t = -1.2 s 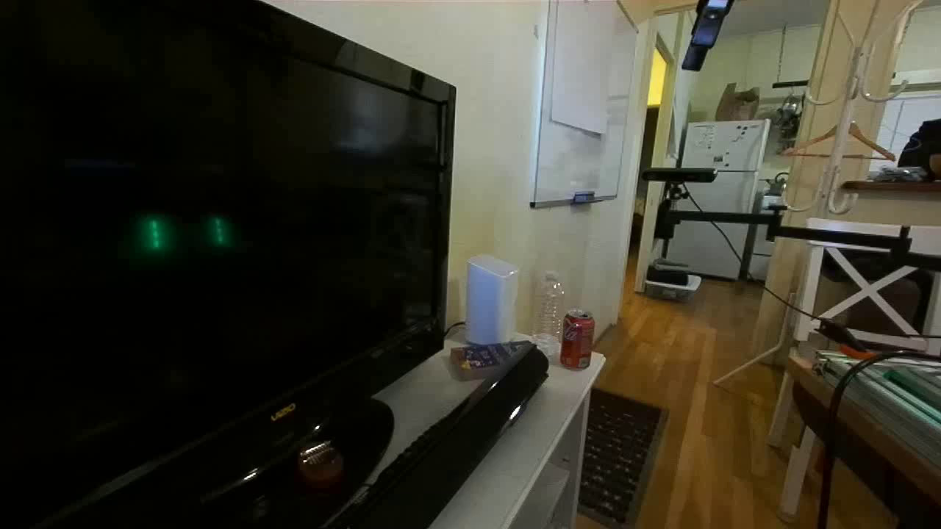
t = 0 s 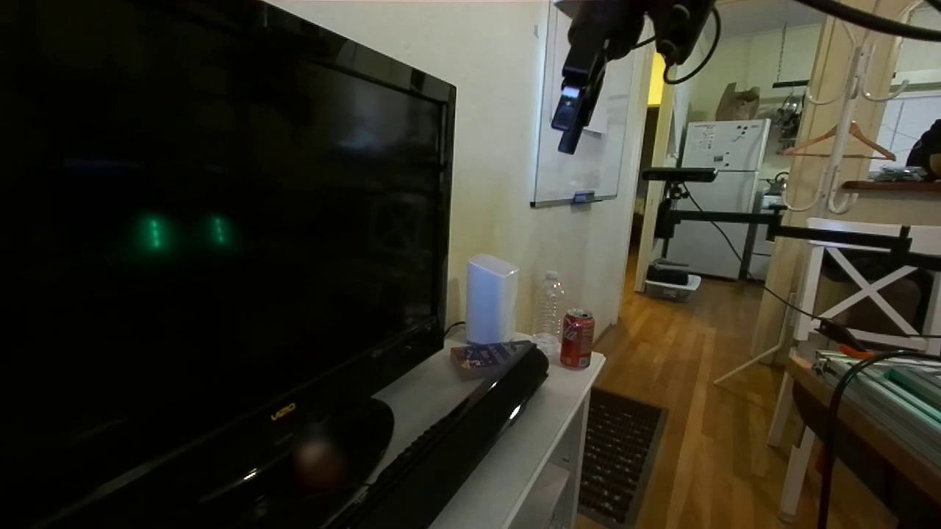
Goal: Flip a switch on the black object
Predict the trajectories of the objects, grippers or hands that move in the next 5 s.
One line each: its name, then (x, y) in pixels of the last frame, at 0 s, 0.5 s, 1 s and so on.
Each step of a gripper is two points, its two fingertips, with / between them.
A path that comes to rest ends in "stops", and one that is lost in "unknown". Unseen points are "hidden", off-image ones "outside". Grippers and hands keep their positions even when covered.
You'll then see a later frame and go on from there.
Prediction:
gripper: (564, 154)/(558, 134) (514, 246)/(507, 237) (507, 252)/(499, 244) (472, 322)/(463, 328) (447, 363)/(445, 365) (423, 381)/(422, 381) (423, 382)/(423, 382) (428, 406)/(428, 406) (419, 415)/(419, 415) (414, 431)/(414, 431) (412, 433)/(411, 433)

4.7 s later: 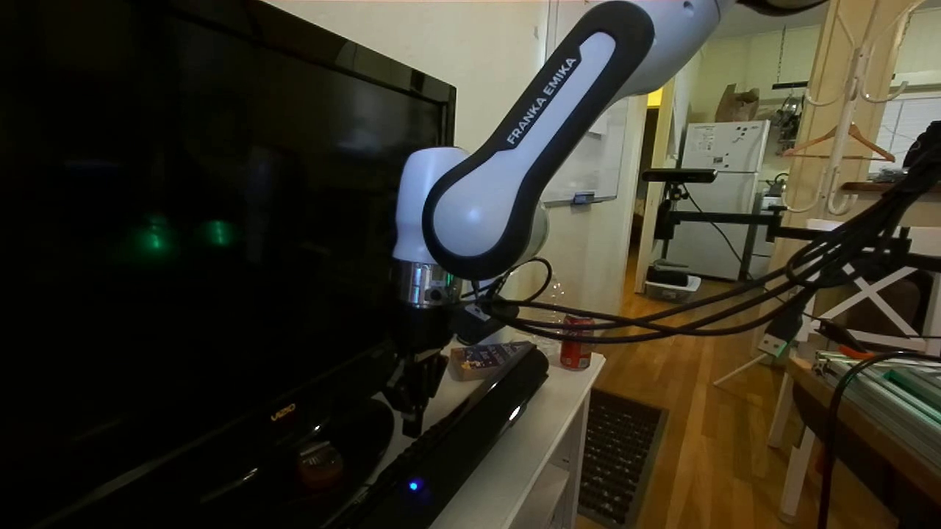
gripper: (413, 434)/(413, 434) (408, 431)/(408, 432) (409, 429)/(409, 429) (409, 433)/(409, 434) (412, 439)/(411, 439) (405, 431)/(405, 431) (398, 418)/(398, 418) (398, 423)/(397, 423) (401, 428)/(400, 428) (405, 444)/(405, 444) (402, 445)/(401, 445)

